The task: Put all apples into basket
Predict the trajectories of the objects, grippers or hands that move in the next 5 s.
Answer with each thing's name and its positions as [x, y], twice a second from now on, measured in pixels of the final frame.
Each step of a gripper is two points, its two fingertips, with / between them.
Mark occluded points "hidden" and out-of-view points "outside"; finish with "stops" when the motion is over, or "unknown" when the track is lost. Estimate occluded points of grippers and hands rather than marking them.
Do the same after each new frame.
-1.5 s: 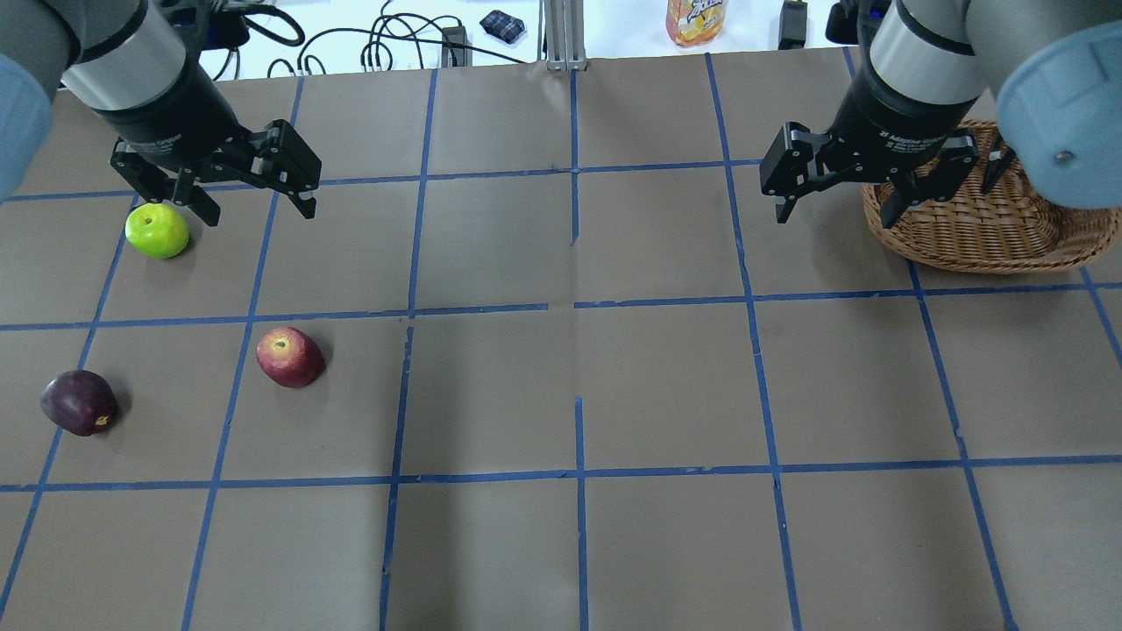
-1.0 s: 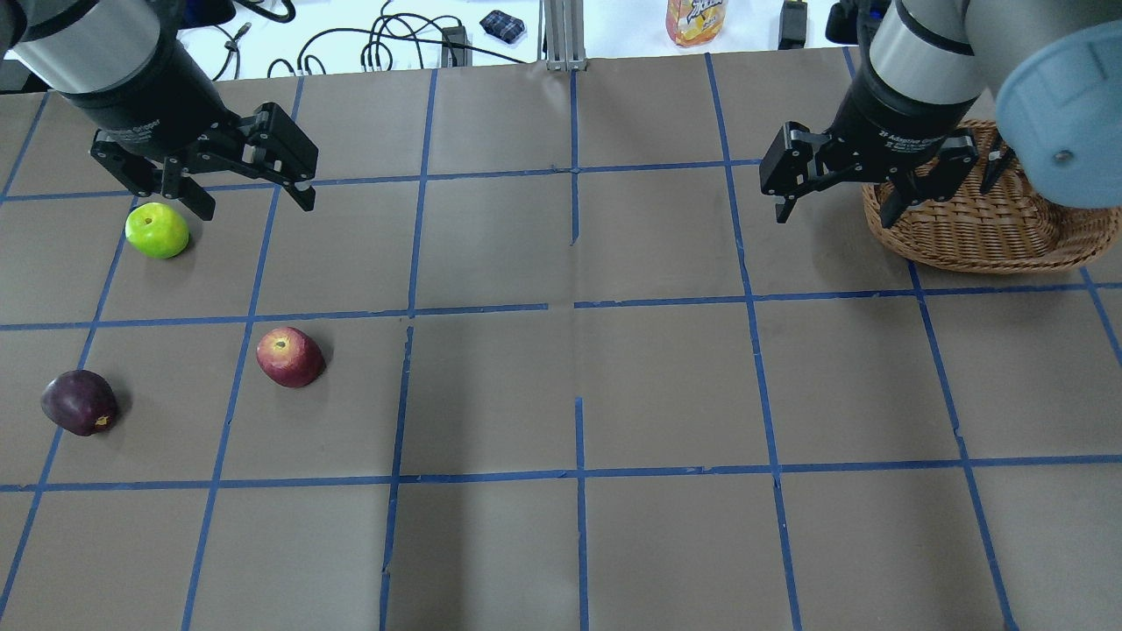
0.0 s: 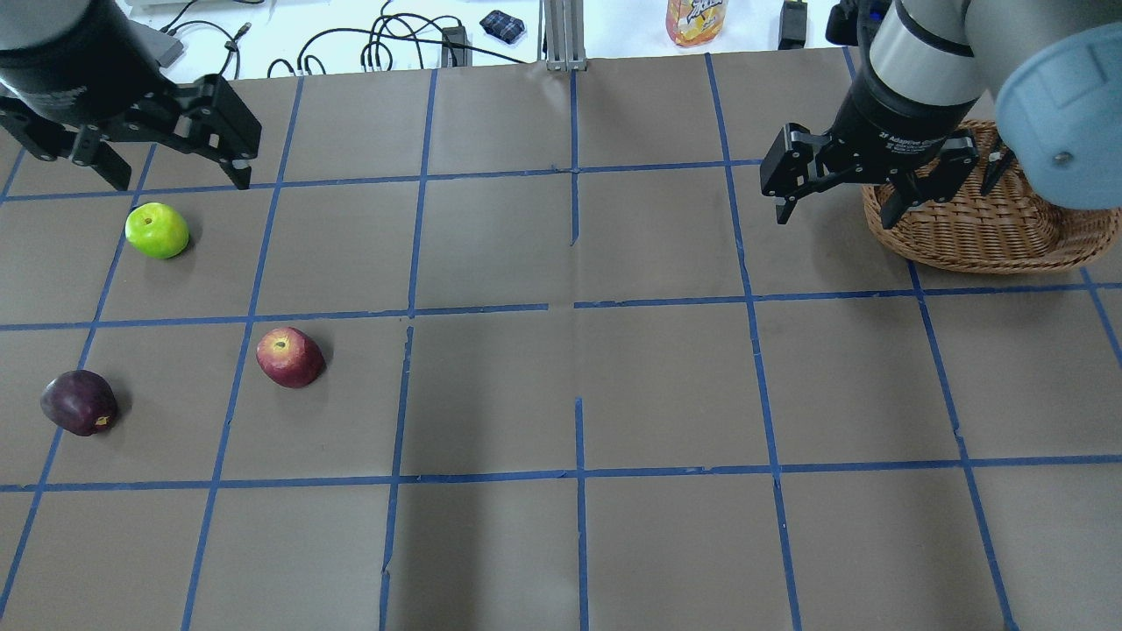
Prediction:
robot's left gripper: [125, 178]/[238, 177] [91, 158]/[213, 149] [149, 192]/[256, 182] [190, 235]/[288, 228] [197, 230]/[292, 222] [168, 249]/[263, 242] [185, 258]/[270, 249] [209, 299]/[282, 291] [220, 316]/[288, 310] [243, 331]/[306, 325] [252, 345]/[314, 342]

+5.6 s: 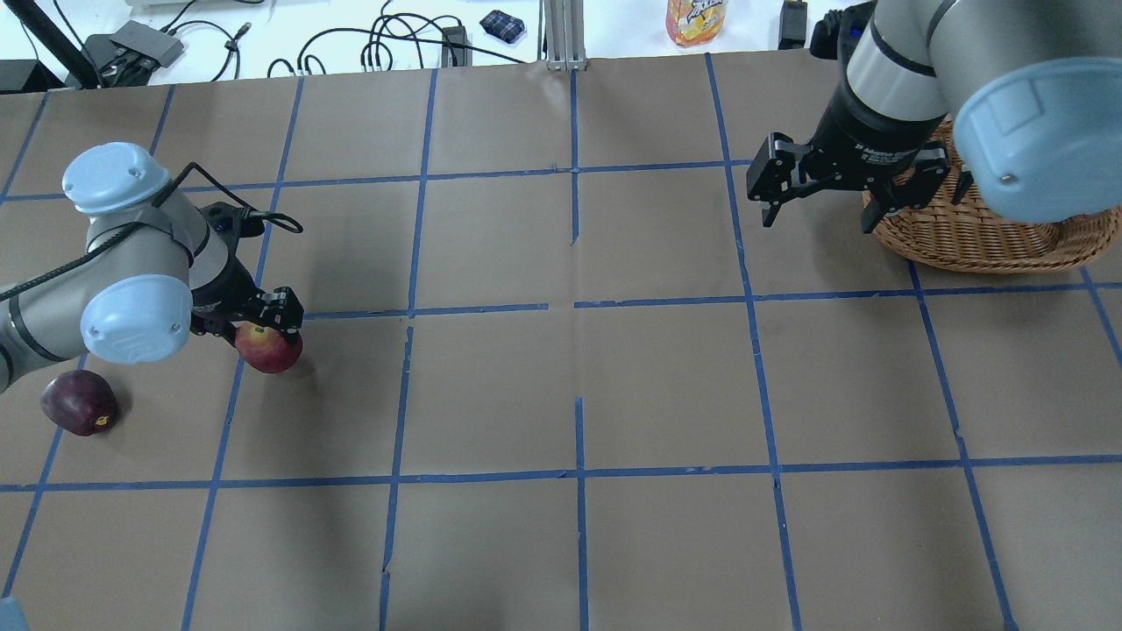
red apple: [268, 344] [354, 289] [492, 264] [543, 278] [586, 289] [586, 289] [586, 289] [586, 289] [586, 289] [586, 289] [619, 264]
robot's left gripper: [245, 342]/[295, 338] [334, 287]/[386, 273] [509, 267]/[561, 251] [543, 281]/[592, 268] [539, 289]/[601, 275] [463, 234]/[528, 225] [242, 229]/[311, 234] [80, 304]/[145, 313] [19, 351]/[75, 366] [30, 387]/[78, 406] [32, 394]/[79, 413]
robot's right gripper: [770, 218]/[861, 224] [762, 227]/[849, 233] [757, 224]/[846, 231] [749, 232]/[837, 241] [747, 240]/[833, 249] [712, 256]/[793, 269] [630, 259]/[701, 271] [575, 242]/[639, 255] [560, 266]/[621, 277] [561, 278]/[620, 288] [578, 263]/[627, 272]

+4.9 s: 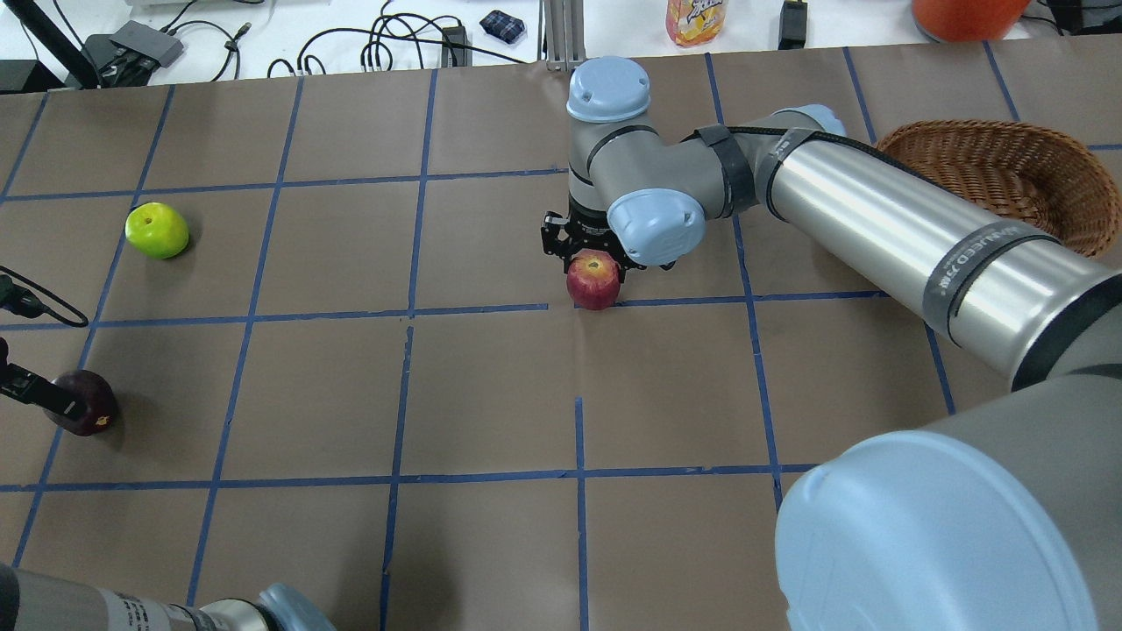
red apple: [593, 279] [751, 192] [975, 158] [1057, 171] [1060, 188] [1046, 197] stops
dark purple apple: [79, 401] [84, 401] [74, 394] [71, 369] [205, 305] [405, 283] [499, 283] [539, 282] [550, 283] stops
robot's left gripper: [31, 393]/[79, 412] [58, 391]/[101, 409] [54, 384]/[96, 403] [31, 369]/[76, 388] [175, 292]/[228, 306] [378, 277]/[437, 274] [488, 284]/[548, 275] [516, 282]/[574, 273] [514, 261]/[575, 251] [420, 210]/[484, 203] [237, 166]/[300, 173]
robot's right gripper: [573, 269]/[621, 278] [711, 184]/[767, 195] [952, 141]/[1019, 139] [1040, 164]/[1104, 157] [1032, 181]/[1091, 176] [1017, 181]/[1090, 178] [985, 165]/[1058, 165] [878, 152]/[950, 157] [786, 173]/[855, 177] [716, 183]/[785, 192] [606, 204]/[670, 225]

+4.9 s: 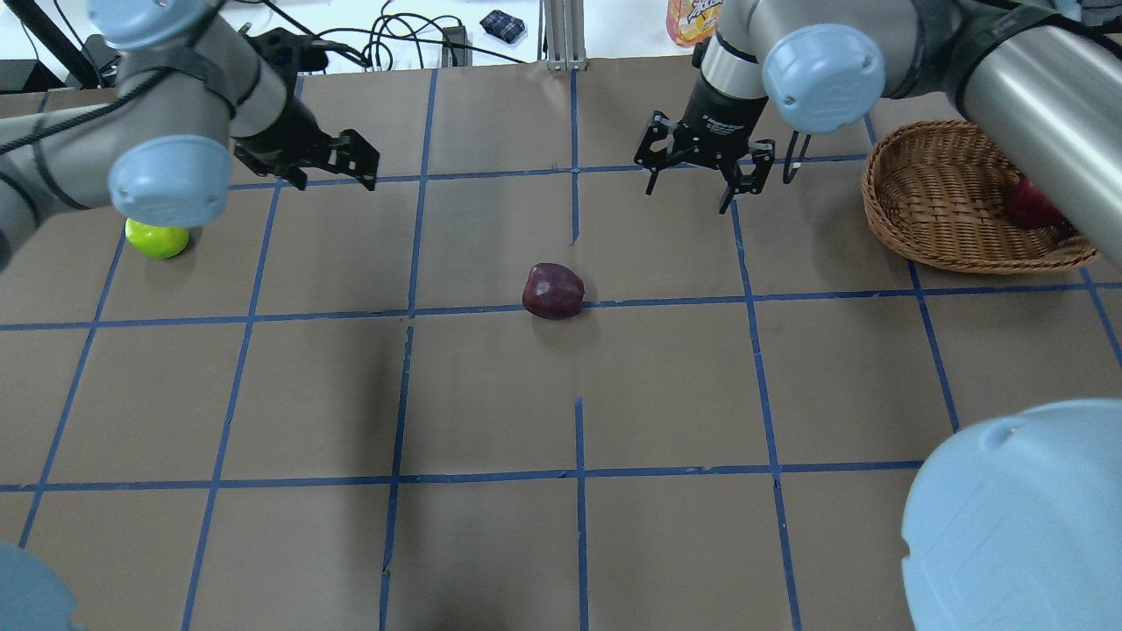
dark purple apple: [552, 291] [552, 291] [552, 291] [552, 291] [551, 293] [546, 300] [550, 300] [557, 285] [673, 222] [841, 176] [981, 170]
green apple: [158, 230] [158, 230] [158, 230] [158, 230] [158, 230] [151, 234] [137, 223] [186, 197] [305, 206] [458, 236] [560, 274]
robot's left gripper: [262, 172]/[325, 176] [129, 180]/[189, 189] [86, 151]/[142, 167] [101, 183]/[152, 197] [127, 205]/[174, 216] [131, 228]/[176, 236] [124, 224]/[166, 225] [192, 204]/[241, 195] [319, 227]/[369, 203] [481, 232]/[538, 212] [532, 277]/[588, 267]
robot's right gripper: [624, 199]/[689, 218] [546, 237]/[605, 258] [533, 253]/[591, 273] [532, 267]/[589, 286] [527, 274]/[584, 294] [522, 293]/[579, 310] [526, 292]/[582, 309] [541, 268]/[596, 286] [676, 192]/[733, 211] [854, 149]/[920, 163] [955, 161]/[1025, 170]

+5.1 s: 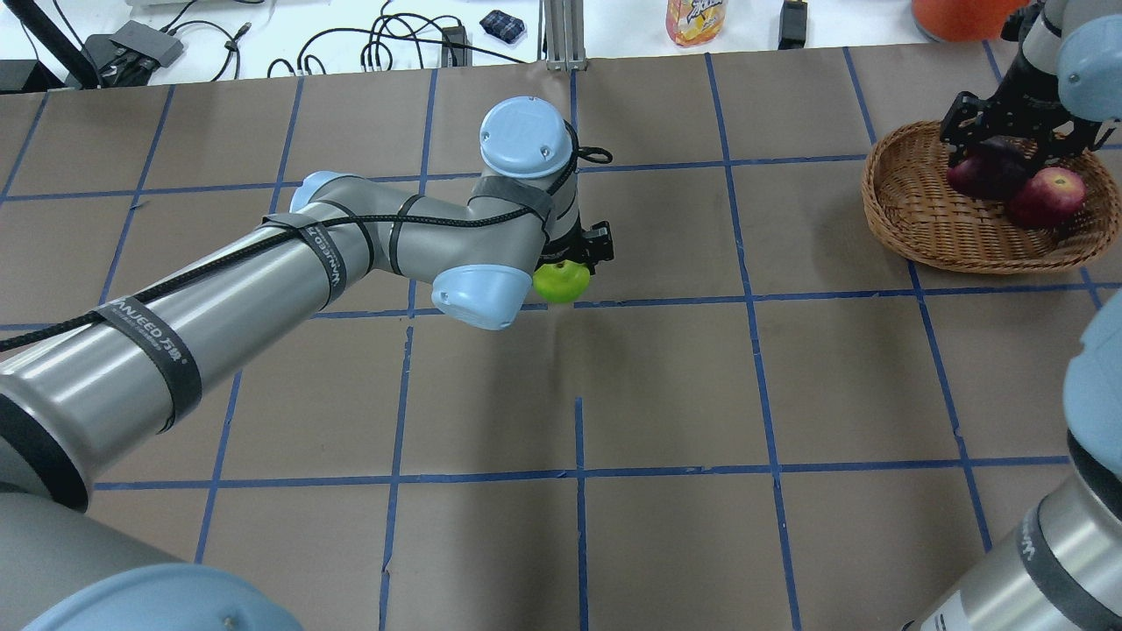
dark purple apple: [987, 172] [1002, 195] [1004, 204] [998, 206] hidden hidden hidden hidden [996, 207] stops
green apple: [561, 277] [592, 268] [598, 266] [591, 269] [589, 270] stops
robot's left gripper: [532, 278]/[588, 268] [514, 247]/[576, 235] [464, 195]/[532, 174] [345, 169]/[433, 158] [182, 216]/[295, 207] [192, 204]/[289, 192] [215, 209]/[309, 201] [222, 215]/[316, 209] [226, 218]/[319, 213] [227, 218]/[320, 215] [219, 216]/[311, 217]
robot's right gripper: [960, 164]/[1029, 174] [980, 190]/[1047, 201] [982, 187]/[1054, 198] [928, 164]/[1002, 173] [730, 173]/[800, 185] [628, 207]/[693, 225] [584, 210]/[633, 245] [583, 220]/[629, 255] [582, 234]/[627, 268] [575, 241]/[621, 274] [570, 258]/[617, 288]

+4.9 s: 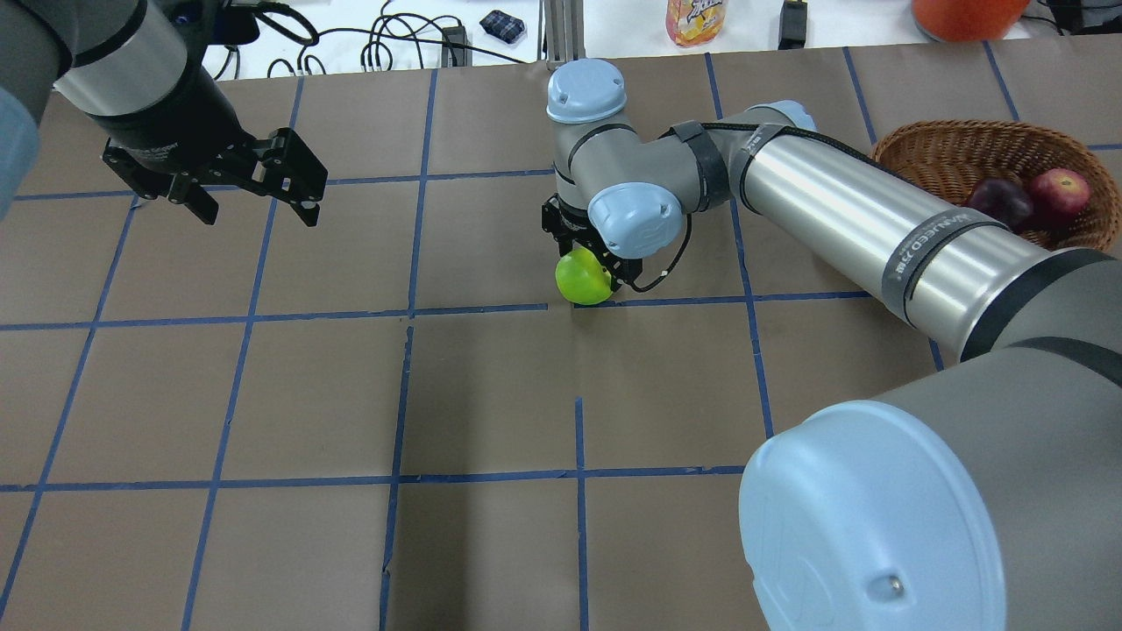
green apple: [586, 275] [577, 279] [577, 260] [695, 188] [875, 163] [951, 179] [956, 194] [937, 220] [952, 227] stops
robot's right gripper: [570, 255]/[617, 286] [563, 263]/[607, 293] [562, 243]/[606, 274] [662, 163]/[714, 195] [850, 147]/[914, 166] [927, 168]/[994, 180] [929, 176]/[1000, 189] [885, 154]/[958, 168] [850, 157]/[926, 166] [861, 126]/[939, 131] [856, 137]/[933, 142]

